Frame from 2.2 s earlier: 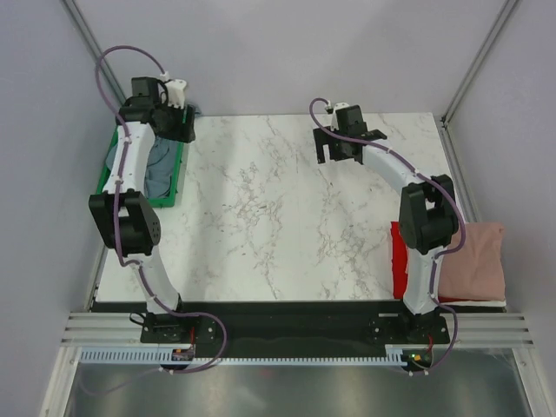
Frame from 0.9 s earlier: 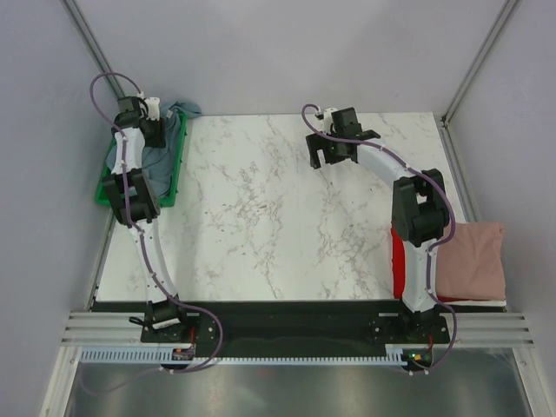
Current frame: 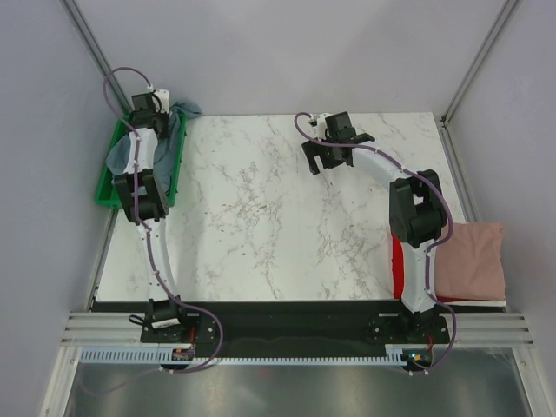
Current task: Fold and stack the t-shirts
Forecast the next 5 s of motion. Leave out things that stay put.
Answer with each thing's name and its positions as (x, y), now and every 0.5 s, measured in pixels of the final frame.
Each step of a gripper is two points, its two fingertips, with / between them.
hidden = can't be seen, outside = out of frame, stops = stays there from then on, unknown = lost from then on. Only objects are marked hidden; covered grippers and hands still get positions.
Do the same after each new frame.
blue-gray t-shirt: (151, 156) (159, 145) (176, 133) (219, 193) (224, 199) (269, 173) (290, 145) (305, 151) (311, 201) stops
green plastic bin: (142, 161) (142, 161) (142, 161) (142, 161) (143, 161) (172, 169) (189, 175) (189, 175) (189, 175) (189, 175) (182, 176)
robot's left gripper: (163, 132)/(163, 132) (136, 63)/(136, 63) (183, 51)/(183, 51) (268, 175)/(268, 175) (305, 210)/(305, 210) (326, 107)/(326, 107) (303, 28)/(303, 28) (325, 39)/(325, 39) (298, 132)/(306, 142) (254, 157)/(262, 163) (242, 176)/(247, 179)
robot's right gripper: (313, 170)/(335, 159) (305, 152)/(326, 142) (293, 140)/(312, 132) (328, 162)/(344, 166) (322, 147)/(337, 150) (344, 139)/(360, 142) (355, 140)/(372, 144) (365, 143)/(382, 148) (368, 148)/(386, 153) (368, 150)/(386, 155) (367, 153)/(385, 159)

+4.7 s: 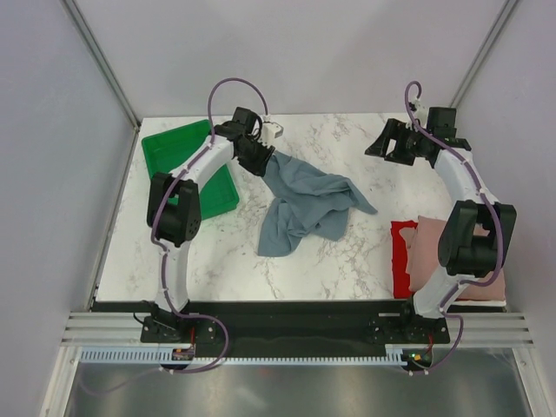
blue-gray t-shirt: (308, 202) (308, 202) (308, 202) (308, 202) (308, 202) (308, 202) (308, 202) (308, 202) (303, 189) (298, 177) (299, 175)
green plastic bin: (189, 175) (177, 176) (164, 177) (150, 178) (136, 179) stops
robot's left gripper: (257, 170)/(263, 174) (232, 186)/(237, 188) (207, 184)/(212, 186) (198, 166)/(203, 168) (182, 167)/(187, 168) (214, 144)/(223, 148) (223, 171)/(231, 173) (221, 174)/(230, 176) (221, 174)/(231, 176) (237, 186)/(246, 189) (261, 230)/(269, 233)
robot's right gripper: (367, 152)/(385, 158) (366, 153)/(384, 158) (364, 152)/(381, 157) (363, 152)/(381, 157) (363, 152)/(381, 157) (323, 169)/(338, 157) (298, 183)/(308, 167) (301, 190)/(306, 182) (303, 145)/(303, 145) (308, 80)/(308, 80) (318, 94)/(318, 94)

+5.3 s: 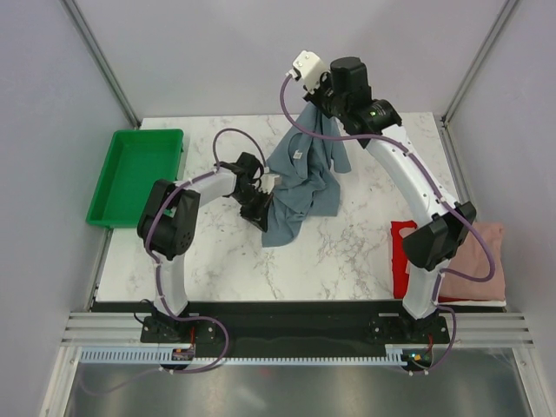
blue-gray t-shirt: (301, 176) (300, 137) (296, 155) (297, 189) (294, 197) (295, 197) (294, 197) (294, 196) (298, 193) stops
robot's left gripper: (266, 229)/(266, 229) (226, 116)/(226, 116) (230, 183)/(230, 183) (231, 190)/(232, 191) (231, 176)/(235, 180) (233, 174)/(237, 178) (234, 172)/(238, 175) (233, 168)/(238, 172) (241, 152)/(248, 156) (255, 166)/(261, 170) (247, 166)/(256, 170)
robot's right gripper: (322, 93)/(322, 93) (354, 74)/(354, 74) (354, 134)/(354, 134) (330, 177)/(333, 171) (354, 188)/(361, 184) (374, 194)/(382, 191) (387, 204)/(395, 201) (392, 201)/(392, 201) (407, 143)/(407, 143) stops

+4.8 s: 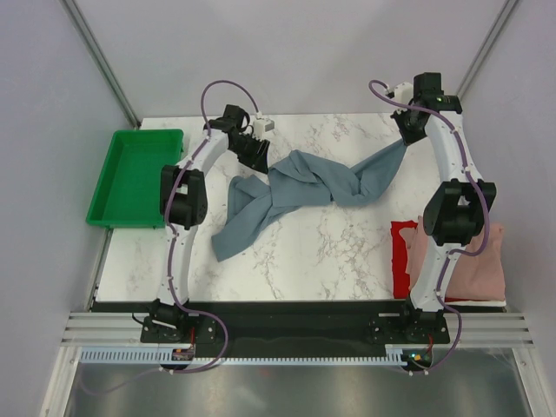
blue-gray t-shirt: (301, 192) (301, 193) (301, 193) (300, 164) (290, 114) (309, 200) (306, 186) (287, 131) (285, 93) (283, 175) (282, 210)
robot's left gripper: (260, 168)/(267, 172) (237, 169)/(247, 173) (249, 179)/(253, 181) (241, 138)/(241, 138) (197, 123)/(197, 123) (213, 151)/(213, 151) (211, 149)/(211, 149) (184, 66)/(184, 66) (165, 41)/(165, 41) (179, 189)/(179, 189) (183, 190)/(198, 201)
robot's right gripper: (407, 142)/(407, 142) (406, 147)/(406, 147) (404, 148)/(404, 148) (400, 109)/(400, 109) (414, 116)/(414, 116) (392, 127)/(392, 127) (400, 109)/(400, 109) (431, 42)/(431, 42) (464, 25)/(464, 25) (416, 159)/(416, 159) (378, 177)/(388, 164)

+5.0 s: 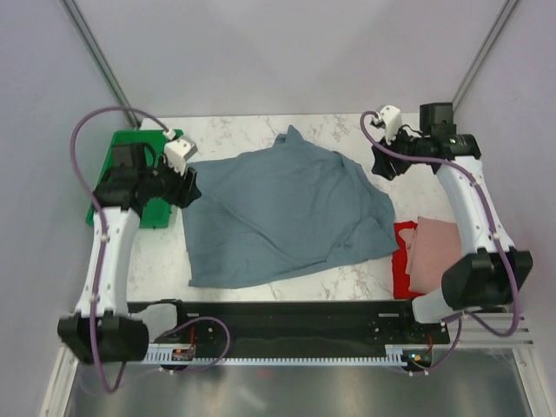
blue-gray t-shirt: (282, 213) (282, 213) (282, 213) (282, 213) (282, 214) (282, 217) (278, 226) (278, 226) (278, 226) (279, 223) (282, 214)
robot's left gripper: (186, 184)/(199, 194) (197, 164)/(206, 166) (240, 185)/(244, 187) (252, 192)/(256, 193) (251, 192)/(254, 193) (241, 184)/(245, 186) (237, 169)/(241, 170) (234, 170)/(238, 172) (230, 174)/(235, 176) (219, 166)/(228, 170) (201, 147)/(212, 151)
robot's right gripper: (372, 171)/(382, 159) (345, 133)/(355, 126) (315, 141)/(327, 132) (315, 155)/(329, 145) (317, 161)/(317, 161) (305, 182)/(306, 182) (318, 188)/(324, 181) (319, 178)/(323, 174) (312, 177)/(317, 176) (313, 169)/(313, 169) (346, 103)/(346, 103)

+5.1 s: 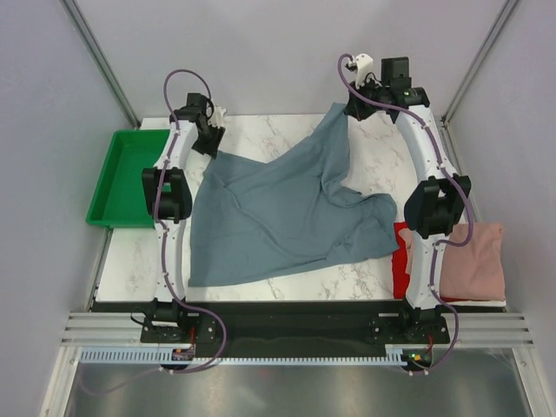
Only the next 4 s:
blue-gray t-shirt: (282, 212) (282, 214) (281, 203) (279, 157) (283, 81) (294, 129) (295, 189) (295, 220) (293, 231)
robot's left gripper: (205, 153)/(215, 157) (211, 153)/(223, 157) (214, 147)/(214, 147) (188, 76)/(188, 76) (155, 31)/(155, 31) (94, 79)/(94, 79) (91, 78)/(91, 78) (192, 136)/(192, 136) (209, 137)/(209, 137)
robot's right gripper: (345, 111)/(345, 111) (339, 121)/(339, 121) (335, 126)/(335, 126) (374, 82)/(374, 82) (430, 11)/(430, 11) (522, 39)/(522, 39) (543, 44)/(543, 44) (385, 107)/(385, 107) (357, 114)/(357, 114)

